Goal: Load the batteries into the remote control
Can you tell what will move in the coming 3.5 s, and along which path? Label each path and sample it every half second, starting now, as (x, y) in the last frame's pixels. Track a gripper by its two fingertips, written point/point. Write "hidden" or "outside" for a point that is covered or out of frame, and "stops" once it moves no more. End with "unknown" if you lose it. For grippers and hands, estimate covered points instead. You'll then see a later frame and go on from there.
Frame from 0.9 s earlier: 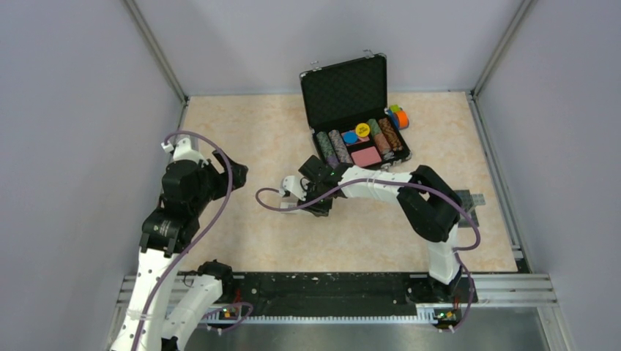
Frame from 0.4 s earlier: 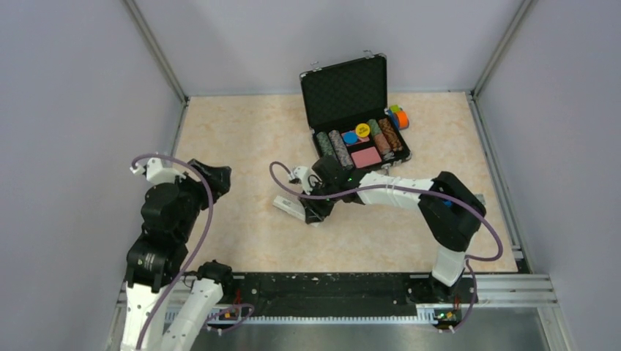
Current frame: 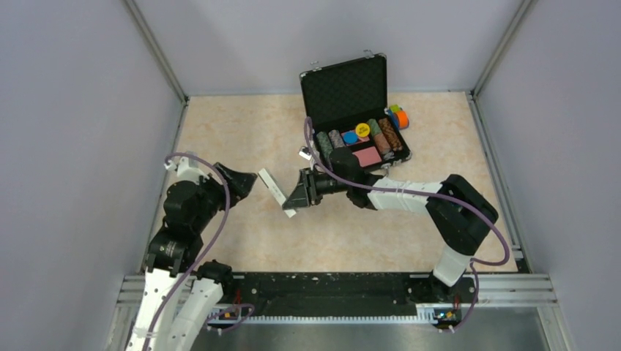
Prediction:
white remote control: (277, 192) (273, 174) (271, 171) (265, 176) (252, 199) (251, 210) stops
robot's left gripper: (238, 185)/(254, 174) (261, 164)/(270, 158) (266, 163)/(271, 158) (264, 168)/(269, 165) (243, 194)/(250, 190) (243, 203)/(250, 200) (232, 205)/(255, 192) (205, 198)/(229, 184)
robot's right gripper: (283, 207)/(286, 205) (275, 189)/(274, 191) (275, 188)/(274, 191) (276, 185)/(280, 195) (343, 178)/(368, 182) (389, 184)/(418, 190) (421, 188)/(451, 196) (481, 191)/(510, 202)

